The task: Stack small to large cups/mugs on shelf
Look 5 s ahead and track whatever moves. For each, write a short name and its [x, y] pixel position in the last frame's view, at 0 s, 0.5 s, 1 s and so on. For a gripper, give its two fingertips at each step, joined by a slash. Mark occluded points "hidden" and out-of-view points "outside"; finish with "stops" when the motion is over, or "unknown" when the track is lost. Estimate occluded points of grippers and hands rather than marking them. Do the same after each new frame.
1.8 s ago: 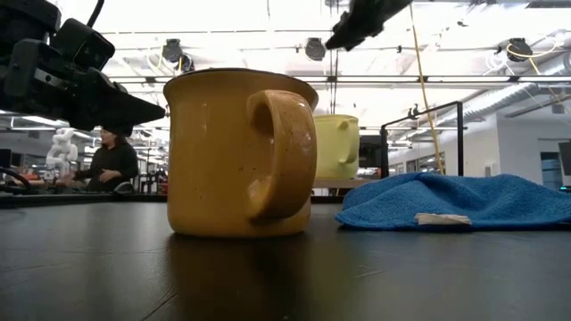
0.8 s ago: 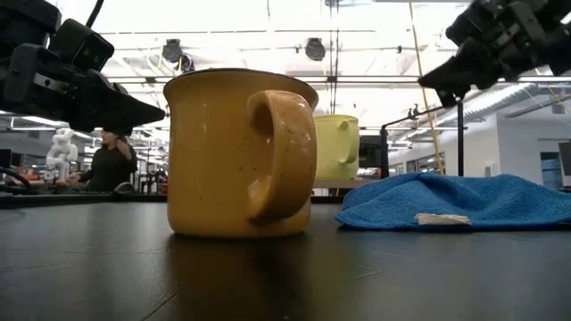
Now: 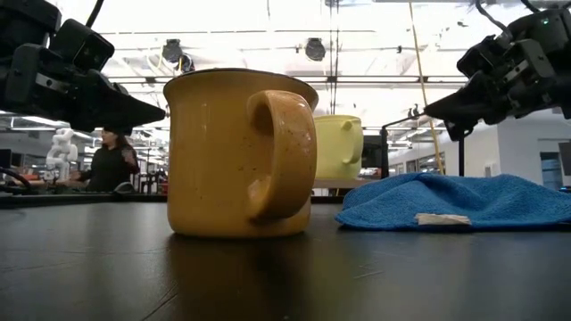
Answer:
left gripper: [166, 112]/[164, 116] [163, 111]/[161, 114] [163, 112]/[161, 116] [163, 113]/[161, 117] [163, 114]/[161, 117] [163, 114]/[161, 118] [184, 70]/[181, 74] [214, 19]/[209, 21] [249, 5]/[244, 8] [274, 43]/[268, 47] [274, 97]/[265, 100]
right gripper: [423, 109]/[426, 112] [452, 72]/[454, 114] [485, 68]/[468, 107] [512, 65]/[478, 101] [513, 63]/[478, 99] [515, 61]/[478, 97] [515, 59]/[478, 95] [516, 59]/[478, 94] [515, 58]/[478, 93] stops

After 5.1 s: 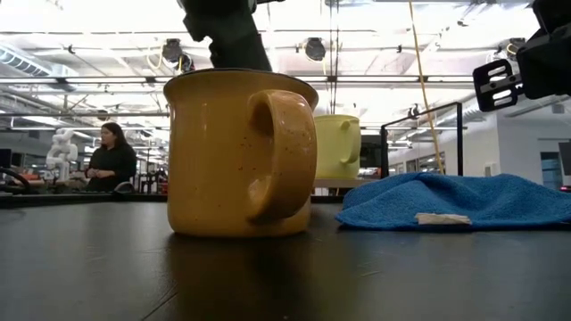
mustard speckled mug: [242, 152] [242, 152] [240, 151] [238, 148] [243, 114] [260, 45] [244, 23] [219, 22] [196, 41] [232, 24] [266, 5]
left gripper: [271, 107]/[262, 111] [243, 131]/[237, 135] [238, 131]/[234, 134] [233, 127]/[231, 131] [241, 88]/[239, 91] [256, 16]/[253, 19] outside outside [184, 16]/[181, 21] [212, 3]/[210, 7] [248, 0]/[245, 0]

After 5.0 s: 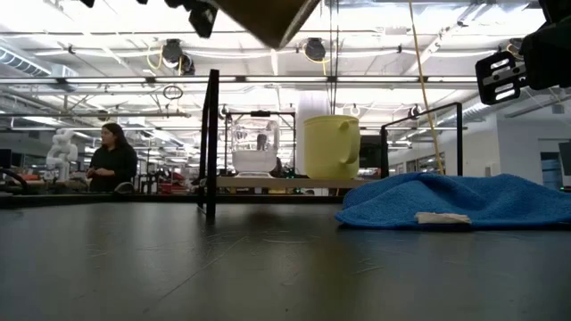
mustard speckled mug: [266, 5] [305, 1] [326, 13] [347, 25] [356, 39] [354, 61] [356, 59] [352, 25] [354, 29] [368, 44] [378, 64]
left gripper: [248, 0]/[245, 0] outside outside outside [342, 40]/[340, 42] [342, 60]/[340, 63] [342, 56]/[341, 59] [338, 18]/[336, 21] [336, 15]/[333, 19] [342, 25]/[339, 29] [345, 39]/[341, 44]

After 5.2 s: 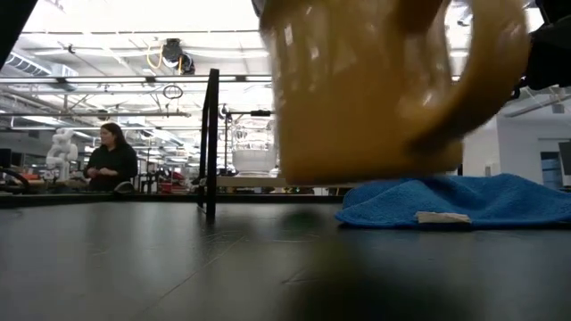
mustard speckled mug: [379, 76] [356, 129] [358, 140] [372, 133] [389, 138] stops
left gripper: [344, 49]/[340, 54] [326, 102]/[322, 106] [327, 114]/[323, 117] [333, 104]/[330, 108] [338, 104]/[326, 110] [310, 44]/[298, 51] [269, 18]/[262, 23] [224, 35]/[220, 39] [188, 59]/[185, 63] [177, 88]/[175, 92] [178, 85]/[176, 88]
right gripper: [524, 43]/[482, 86] [524, 38]/[481, 83] [524, 37]/[481, 82] [524, 37]/[481, 82] [522, 38]/[480, 84] [522, 38]/[480, 84] [522, 38]/[480, 84] [518, 39]/[479, 84] [503, 37]/[470, 74] [475, 21]/[442, 41] [420, 2]/[387, 19]

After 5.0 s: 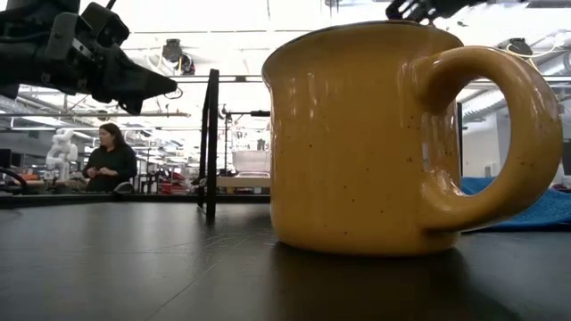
mustard speckled mug: [391, 139] [391, 139] [391, 139] [390, 139] [387, 141] [386, 141] [386, 141] [386, 141] [386, 141] [414, 130] [405, 109]
right gripper: [423, 0]/[389, 16] [391, 29]/[361, 53] [377, 65]/[346, 83] [374, 93]/[335, 103] [362, 102]/[331, 114] [354, 106]/[342, 121] [349, 111]/[348, 124] [347, 112]/[349, 123] [346, 112]/[348, 121] [362, 105]/[363, 111] [363, 84]/[363, 90]

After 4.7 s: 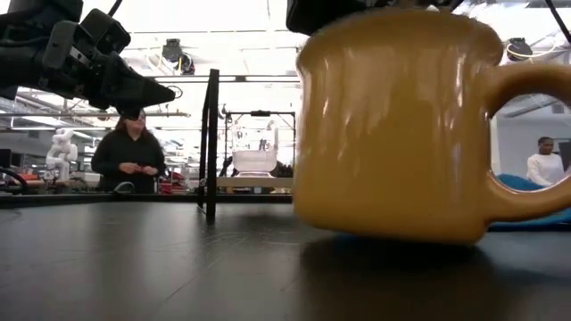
mustard speckled mug: [422, 128] [394, 96] [419, 97] [443, 98] [464, 104] [454, 102] [435, 94] [424, 109] [408, 124] [398, 137] [392, 140]
right gripper: [368, 103]/[369, 110] [359, 71]/[360, 77] [390, 74]/[391, 79] [422, 77]/[423, 82] [449, 84]/[451, 88] [443, 85]/[445, 89] [430, 82]/[432, 85] [422, 99]/[424, 103] [408, 117]/[409, 120] [395, 131]/[397, 134] [391, 135]/[392, 137]

